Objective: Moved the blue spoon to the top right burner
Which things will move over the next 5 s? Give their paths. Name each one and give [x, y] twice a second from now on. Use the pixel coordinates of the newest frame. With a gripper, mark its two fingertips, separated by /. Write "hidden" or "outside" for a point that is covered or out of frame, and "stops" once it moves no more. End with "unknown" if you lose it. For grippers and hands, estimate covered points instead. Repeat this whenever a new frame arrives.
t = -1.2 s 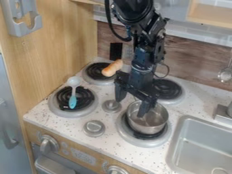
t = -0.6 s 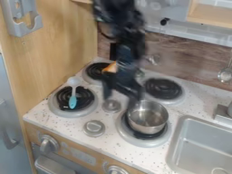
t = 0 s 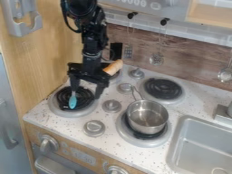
spoon with blue handle: [74, 92] [74, 92] [73, 92] [75, 92] [77, 96] [97, 93] [129, 84] [156, 77] [158, 80] [160, 83] [160, 85]
black robot gripper: [74, 91]/[96, 99] [58, 98]/[82, 103] [56, 104]/[81, 108] [64, 106]/[82, 108] [70, 109]/[81, 111] [89, 105]/[98, 108] [118, 95]/[127, 100] [142, 88]/[151, 93] [145, 92]/[154, 96] [146, 94]/[156, 100] [141, 92]/[158, 100]

